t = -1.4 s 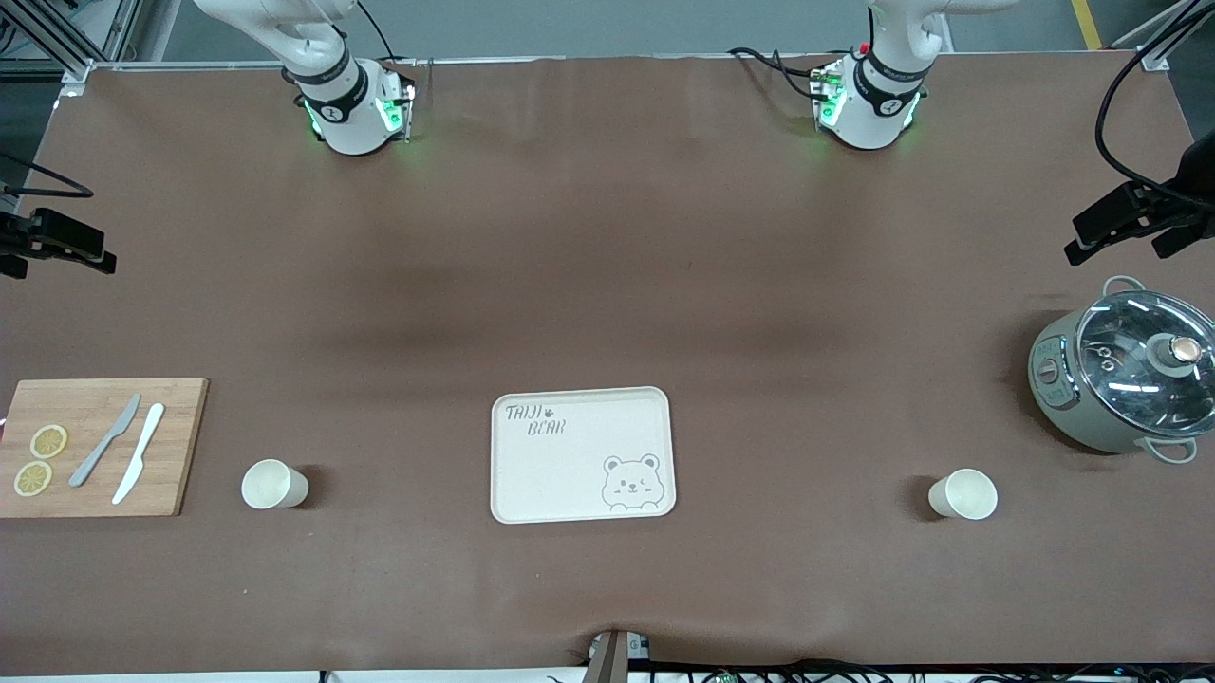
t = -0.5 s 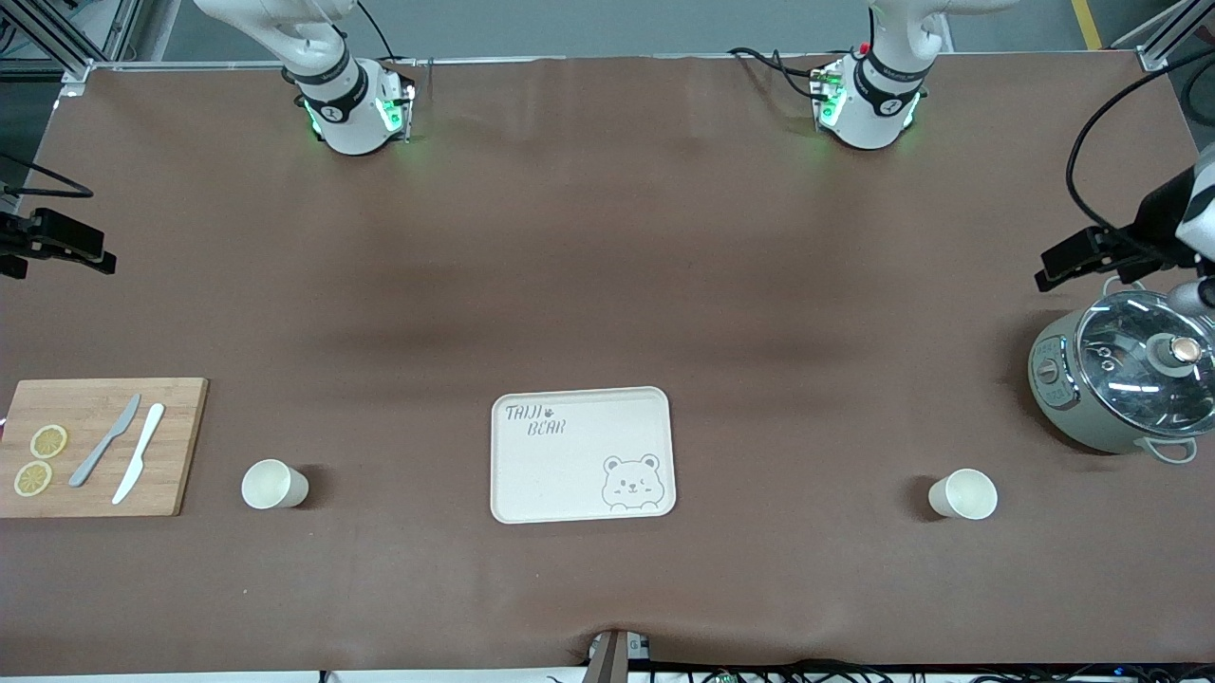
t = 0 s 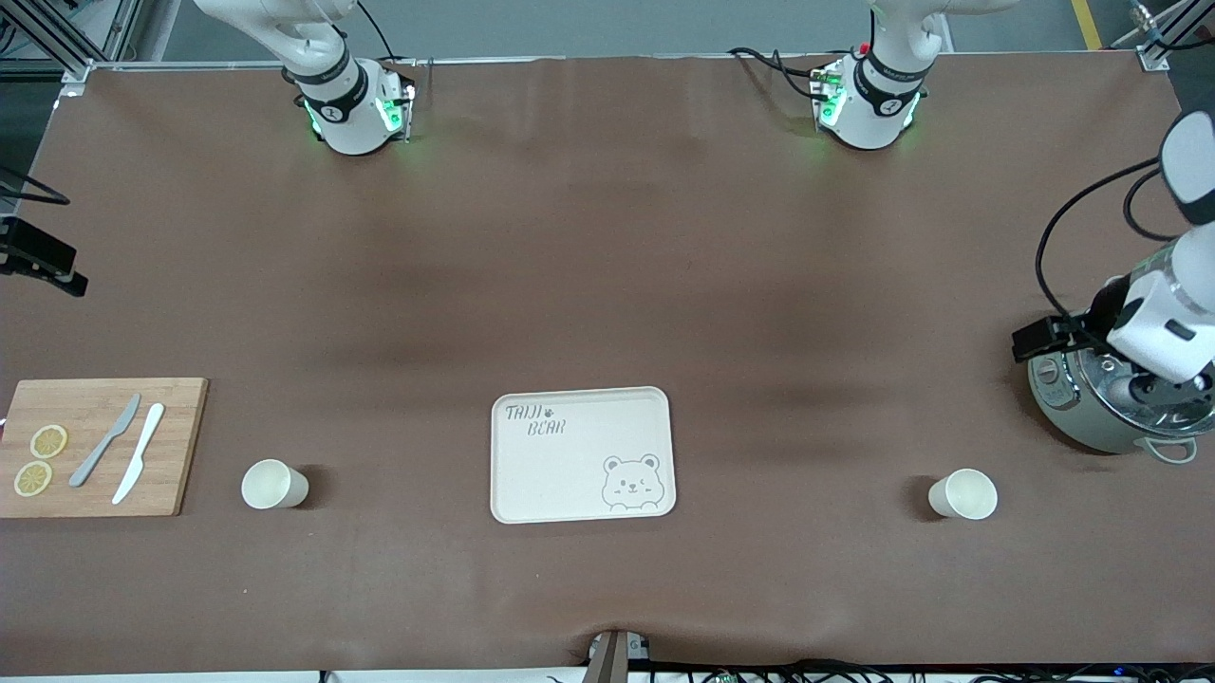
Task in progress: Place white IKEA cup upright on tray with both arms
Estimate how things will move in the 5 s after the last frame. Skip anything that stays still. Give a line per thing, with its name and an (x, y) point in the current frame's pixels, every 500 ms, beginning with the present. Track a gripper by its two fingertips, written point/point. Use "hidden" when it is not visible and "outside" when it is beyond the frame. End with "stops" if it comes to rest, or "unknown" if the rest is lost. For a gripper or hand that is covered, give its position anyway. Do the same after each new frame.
white cup: (963, 493) (963, 493) (963, 493) (963, 493) (962, 494) (961, 498) (960, 501) (960, 505) (947, 510) (883, 512) (816, 507)
robot's left gripper: (1020, 354)/(1092, 347) (1017, 418)/(1086, 415) (1004, 471)/(1068, 470) (997, 493)/(1058, 493) (976, 503)/(1034, 502) (965, 505)/(1008, 504) (978, 506)/(985, 506) (982, 512)/(984, 511) (969, 512)/(971, 511) (903, 510)/(905, 509) (835, 501)/(836, 500)
robot's right gripper: outside/(84, 289) (69, 381)/(146, 375) (132, 431)/(199, 425) (151, 456)/(213, 453) (177, 478)/(235, 475) (190, 484)/(247, 482) (200, 488)/(255, 486) (207, 496)/(261, 493) (221, 497)/(263, 494) (252, 497)/(255, 497) (253, 498)/(255, 498)

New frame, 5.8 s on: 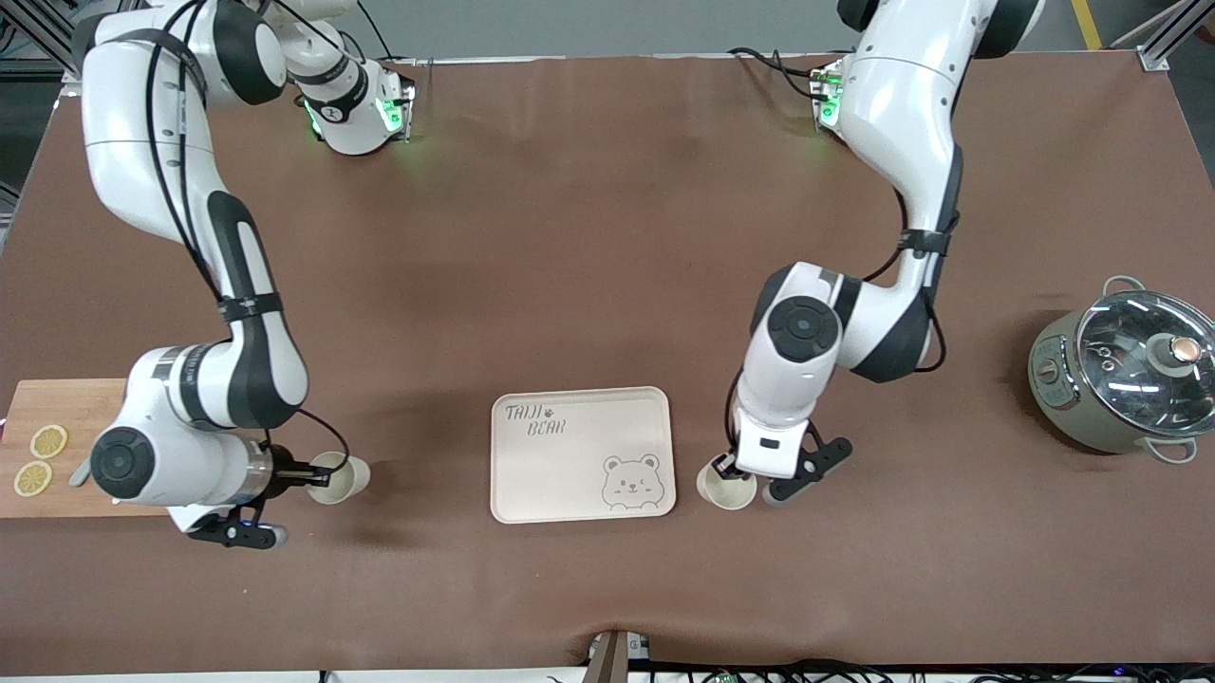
white cup: (338, 478) (412, 467) (455, 461) (497, 456) (534, 452) stops
white cup: (727, 482) (685, 469) (670, 460) (655, 451) (642, 444) stops
robot's left gripper: (741, 474)/(743, 473) (700, 459)/(701, 458) (665, 446)/(667, 445) (657, 442)/(659, 440) (643, 455)/(673, 437) (665, 478)/(710, 445) (722, 477)/(772, 444) (800, 464)/(857, 437) (889, 437)/(953, 420) (957, 400)/(1024, 393) (1020, 365)/(1092, 364)
robot's right gripper: (321, 474)/(323, 474) (395, 460)/(398, 460) (474, 446)/(476, 447) (507, 448)/(509, 449) (520, 446)/(522, 447) (503, 439)/(533, 456) (484, 423)/(530, 449) (400, 356)/(458, 382) (254, 288)/(321, 304) (144, 257)/(216, 262) (90, 275)/(159, 275)

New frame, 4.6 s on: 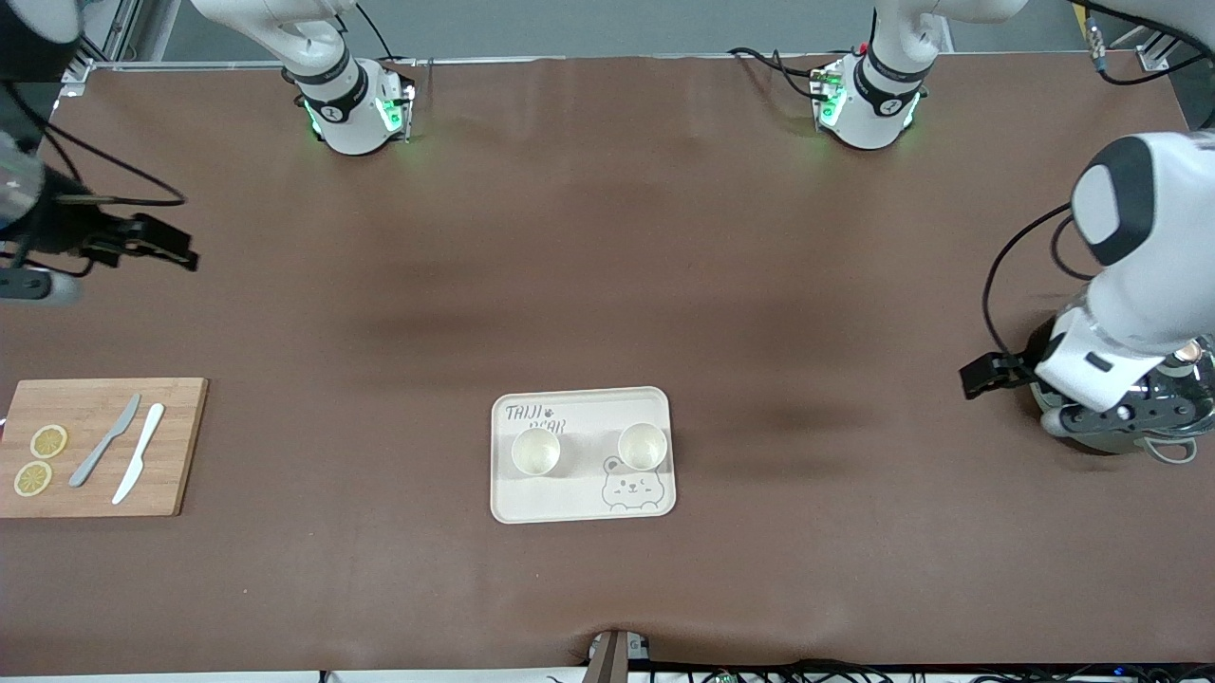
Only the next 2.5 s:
robot's left gripper: (968, 394)/(1036, 388) (1027, 361)/(1099, 361) (1062, 344)/(1141, 345) (1089, 318)/(1174, 321) stops
robot's right gripper: (125, 260)/(197, 263) (93, 276)/(162, 276) stops

